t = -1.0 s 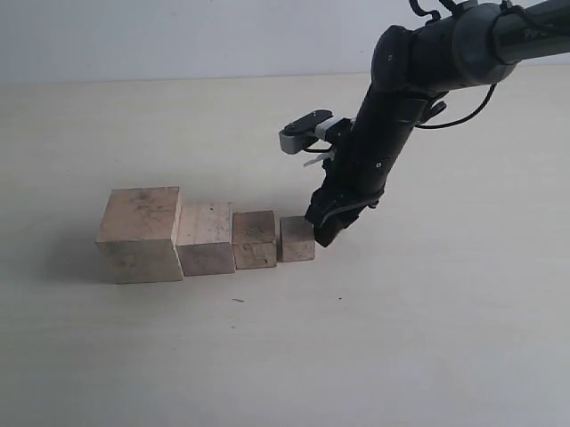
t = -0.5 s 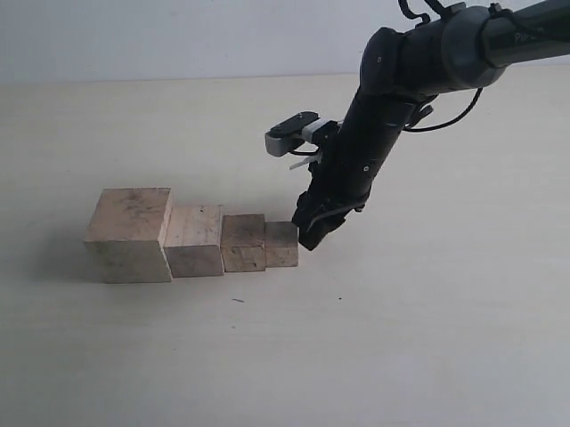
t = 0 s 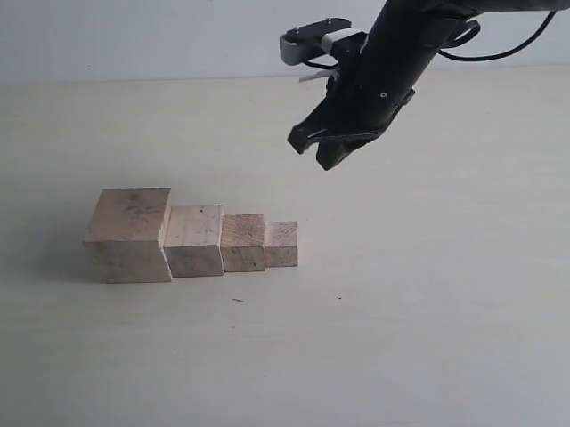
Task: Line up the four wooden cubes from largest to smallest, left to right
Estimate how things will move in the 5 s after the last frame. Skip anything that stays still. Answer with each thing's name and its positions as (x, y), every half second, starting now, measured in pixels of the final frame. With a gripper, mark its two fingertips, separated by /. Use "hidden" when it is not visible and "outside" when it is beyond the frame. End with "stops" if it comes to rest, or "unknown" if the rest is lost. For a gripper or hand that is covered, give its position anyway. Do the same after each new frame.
robot's right gripper: (323, 165)/(324, 165) (308, 153)/(308, 153) (338, 50)/(338, 50) outside outside outside outside outside stops

